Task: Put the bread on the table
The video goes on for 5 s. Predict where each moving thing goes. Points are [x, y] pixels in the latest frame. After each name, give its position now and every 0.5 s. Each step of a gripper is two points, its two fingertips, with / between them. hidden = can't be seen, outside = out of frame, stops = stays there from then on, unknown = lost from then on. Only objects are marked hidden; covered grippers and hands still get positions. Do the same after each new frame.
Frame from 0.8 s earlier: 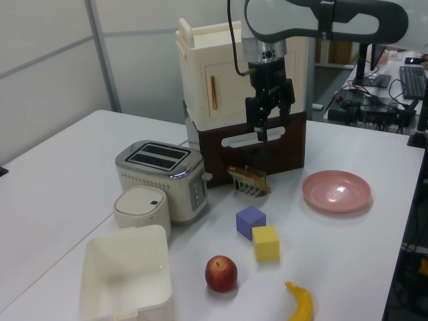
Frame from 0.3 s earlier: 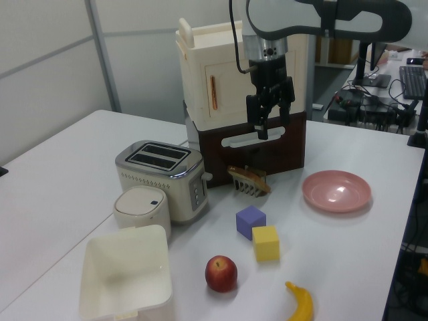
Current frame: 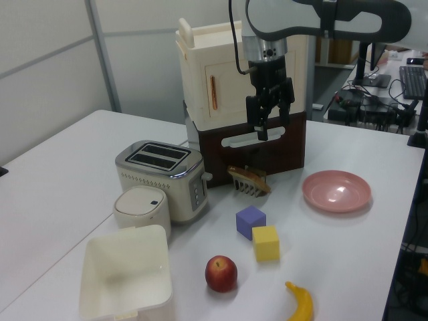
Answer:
bread roll: hidden hidden hidden hidden hidden hidden hidden [175, 262] [150, 235] [152, 235] [213, 206]
gripper: [285, 125]/[264, 140] [283, 132]/[264, 147] [258, 180]/[241, 200] [244, 277]/[213, 311] outside outside outside [189, 289]/[185, 291] [148, 228]/[145, 228] [148, 228]/[145, 228] [211, 203]/[208, 205]

